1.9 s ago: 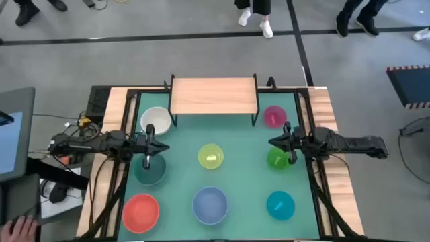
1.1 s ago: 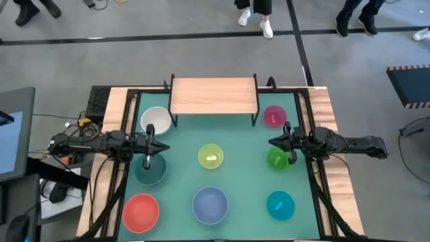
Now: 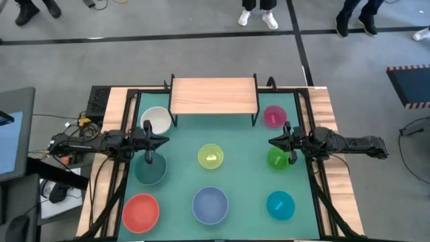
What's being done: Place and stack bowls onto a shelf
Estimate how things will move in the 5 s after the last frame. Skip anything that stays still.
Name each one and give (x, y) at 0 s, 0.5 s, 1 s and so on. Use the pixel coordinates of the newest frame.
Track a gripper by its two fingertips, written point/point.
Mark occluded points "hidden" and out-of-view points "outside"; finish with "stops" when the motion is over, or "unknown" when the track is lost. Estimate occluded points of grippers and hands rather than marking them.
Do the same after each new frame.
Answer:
robot's left gripper: (169, 139)/(169, 139) (168, 134)/(168, 134) (161, 121)/(161, 122) (155, 116)/(158, 119) (149, 104)/(153, 107) (139, 104)/(146, 107) (140, 107)/(147, 109) (142, 108)/(148, 110) (146, 109)/(150, 111) (145, 115)/(148, 116) (146, 114)/(146, 114)
robot's right gripper: (269, 142)/(268, 141) (270, 139)/(270, 138) (272, 123)/(272, 123) (277, 115)/(277, 115) (272, 109)/(273, 108) (260, 105)/(264, 102) (256, 103)/(262, 100) (251, 106)/(257, 102) (252, 108)/(258, 105) stops

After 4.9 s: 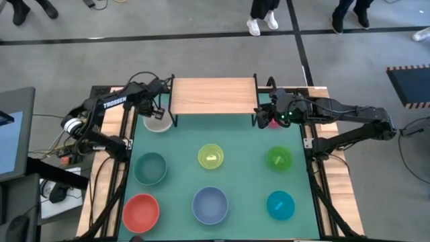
white bowl: (158, 118) (150, 121) (149, 120) (162, 111) (177, 100) (186, 92) (188, 88) (191, 89) stops
robot's left gripper: (146, 114)/(147, 114) (135, 115)/(136, 115) (133, 119)/(133, 119) (150, 100)/(150, 100) (170, 90)/(170, 90) (174, 84)/(174, 84) (177, 78)/(178, 79) (181, 82)/(182, 83) (178, 79)/(179, 80) (168, 77)/(172, 82) (153, 105)/(158, 110)
robot's right gripper: (254, 109)/(260, 106) (253, 113)/(258, 110) (249, 115)/(253, 112) (251, 112)/(253, 111) (254, 115)/(255, 114) (254, 120)/(256, 119) (252, 124)/(254, 123) (251, 125)/(253, 124) (250, 122)/(252, 122) (234, 136)/(236, 135) (217, 154)/(221, 151)

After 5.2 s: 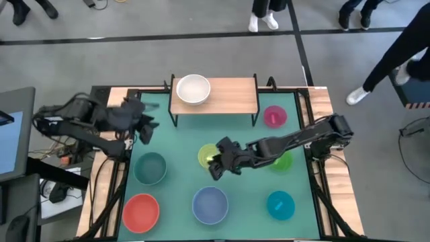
dark teal bowl: (150, 169) (150, 169) (150, 169) (150, 169) (150, 169) (151, 169) (154, 169) (159, 172) (159, 171) (165, 157) (173, 147)
robot's left gripper: (155, 120)/(159, 125) (153, 134)/(157, 140) (141, 128)/(145, 135) (139, 127)/(142, 133) (139, 127)/(142, 133) (141, 129)/(145, 135) (142, 130)/(145, 135) (142, 131)/(145, 136) (141, 134)/(144, 139) (145, 137)/(147, 142) (157, 131)/(162, 139)
robot's right gripper: (207, 162)/(212, 158) (189, 165)/(196, 161) (180, 152)/(186, 149) (167, 160)/(173, 157) (165, 164)/(173, 160) (166, 167)/(173, 163) (169, 166)/(172, 164) (171, 165)/(172, 165) (172, 161)/(172, 161) (181, 144)/(182, 144) (191, 135)/(191, 134)

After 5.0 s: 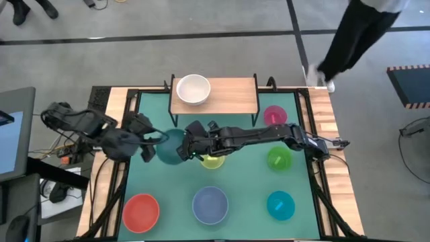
dark teal bowl: (173, 147) (175, 148) (175, 147) (180, 136) (189, 119) (192, 94) (193, 85) (192, 88) (190, 90) stops
robot's left gripper: (157, 131)/(162, 139) (165, 130)/(168, 136) (168, 130)/(168, 130) (171, 121)/(171, 121) (178, 111)/(178, 111) (177, 77)/(177, 77) (184, 74)/(184, 74) (184, 79)/(184, 79) (182, 80)/(182, 81) (180, 73)/(184, 77) (173, 67)/(179, 72)
robot's right gripper: (191, 135)/(191, 134) (194, 137)/(194, 137) (194, 137)/(197, 134) (214, 128)/(220, 121) (230, 141)/(233, 134) (237, 132)/(239, 128) (240, 113)/(240, 113) (239, 110)/(239, 109) (241, 106)/(241, 105) (240, 107)/(241, 107) (240, 111)/(240, 111)

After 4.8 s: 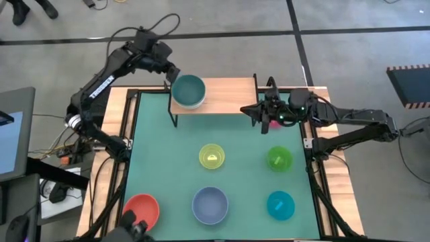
red bowl: (140, 213) (140, 213) (140, 213) (140, 213) (140, 213) (140, 213) (140, 213) (140, 216) (140, 217) (140, 215) (147, 200)
robot's left gripper: (175, 66)/(180, 71) (174, 85)/(180, 90) (178, 131)/(182, 137) (166, 158)/(168, 166) (146, 173)/(146, 182) (144, 176)/(142, 184) (144, 187)/(143, 195) (144, 193)/(143, 197) (143, 192)/(141, 201) (146, 196)/(145, 201) (146, 197)/(146, 197)
robot's right gripper: (240, 109)/(240, 109) (238, 122)/(238, 121) (238, 138)/(238, 137) (238, 149)/(240, 142) (215, 164)/(217, 157) (215, 169)/(216, 164) (216, 170)/(217, 166) stops

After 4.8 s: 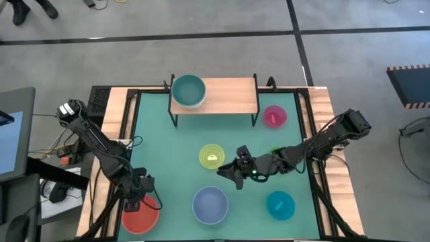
red bowl: (140, 214) (156, 178) (172, 143) (182, 107) (184, 86) (186, 88) (188, 90) (187, 89) stops
robot's left gripper: (143, 197)/(143, 199) (151, 182)/(151, 182) (168, 142)/(168, 142) (169, 89)/(169, 89) (176, 77)/(176, 77) (180, 79)/(180, 79) (177, 70)/(180, 73) (179, 98)/(179, 104) (188, 120)/(188, 123) (189, 106)/(190, 109) (193, 111)/(194, 114)
robot's right gripper: (217, 172)/(218, 169) (219, 168)/(221, 164) (236, 141)/(237, 136) (239, 132)/(242, 127) (240, 108)/(243, 104) (240, 106)/(244, 103) (241, 107)/(245, 104) (240, 110)/(244, 106) (239, 110)/(242, 107) (239, 122)/(242, 118) (232, 155)/(234, 150)

